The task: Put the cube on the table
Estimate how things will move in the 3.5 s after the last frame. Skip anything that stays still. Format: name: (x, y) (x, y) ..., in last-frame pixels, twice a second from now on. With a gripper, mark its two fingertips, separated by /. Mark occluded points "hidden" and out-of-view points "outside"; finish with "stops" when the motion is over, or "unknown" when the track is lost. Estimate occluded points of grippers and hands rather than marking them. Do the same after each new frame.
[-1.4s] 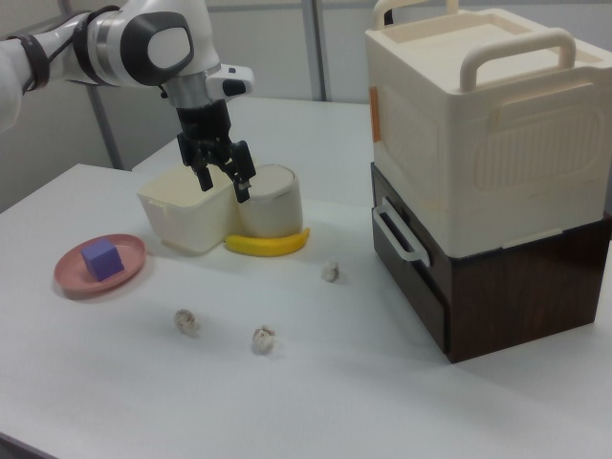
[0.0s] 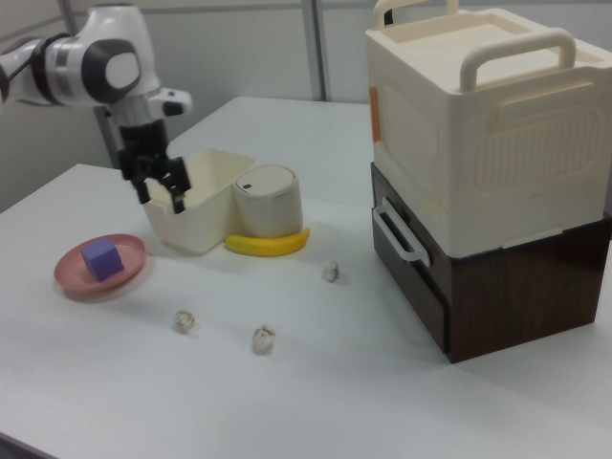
purple cube: (102, 259) (102, 259) (101, 258) (111, 250) (123, 241) (148, 245) (189, 268) (230, 290)
black robot gripper: (144, 202)/(179, 211) (103, 224)/(129, 237) (93, 245)/(112, 256) (103, 242)/(120, 253) (115, 234)/(132, 245) (134, 222)/(155, 233) (165, 205)/(192, 218) (196, 188)/(229, 202)

